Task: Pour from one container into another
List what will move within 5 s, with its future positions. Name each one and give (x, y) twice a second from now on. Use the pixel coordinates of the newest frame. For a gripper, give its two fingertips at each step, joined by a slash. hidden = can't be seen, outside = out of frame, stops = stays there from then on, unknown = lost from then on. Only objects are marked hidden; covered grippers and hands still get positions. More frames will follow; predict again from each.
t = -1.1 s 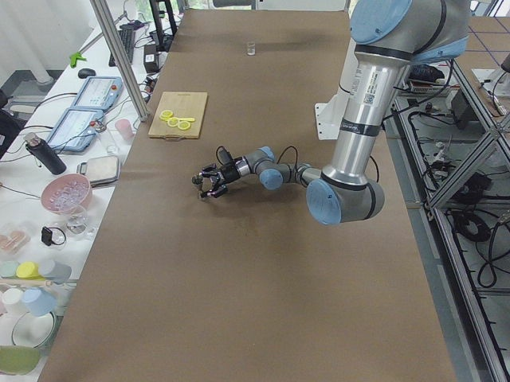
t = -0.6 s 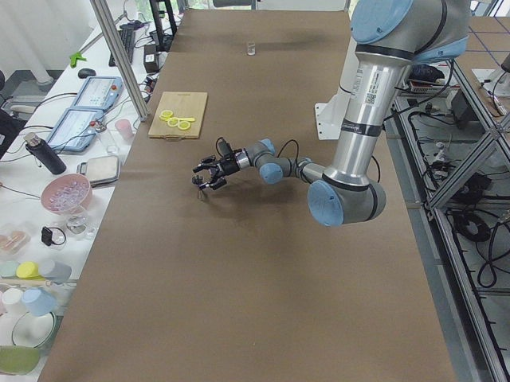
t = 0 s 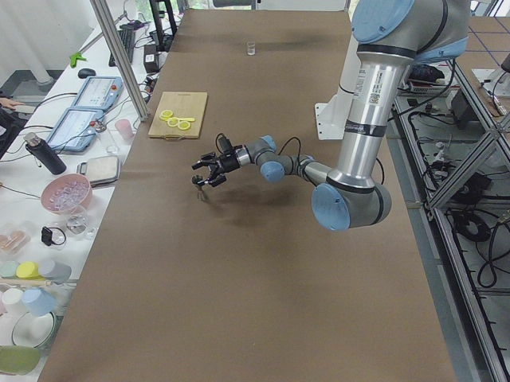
robot's left gripper: (198, 184)/(193, 169) (196, 171)/(192, 157) (201, 156)/(200, 142) (209, 147)/(213, 136) (219, 147)/(226, 137) (215, 142)/(225, 134) (211, 138)/(224, 128) (201, 149)/(215, 137) (190, 165)/(206, 151) (192, 184)/(206, 166) (204, 219)/(214, 197)

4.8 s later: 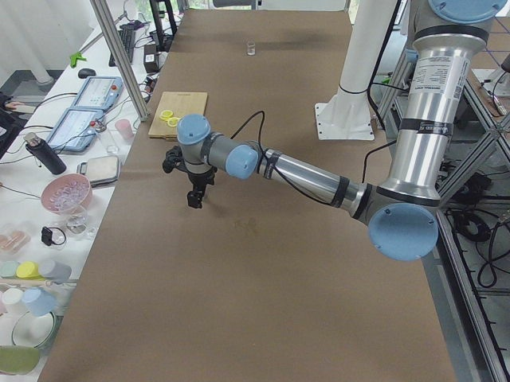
robot's left gripper: (199, 203)/(211, 182) (215, 246)/(225, 222) (229, 278)/(240, 251) (238, 291)/(245, 261) (235, 289)/(243, 259) (234, 287)/(242, 257) (236, 288)/(243, 258) stops

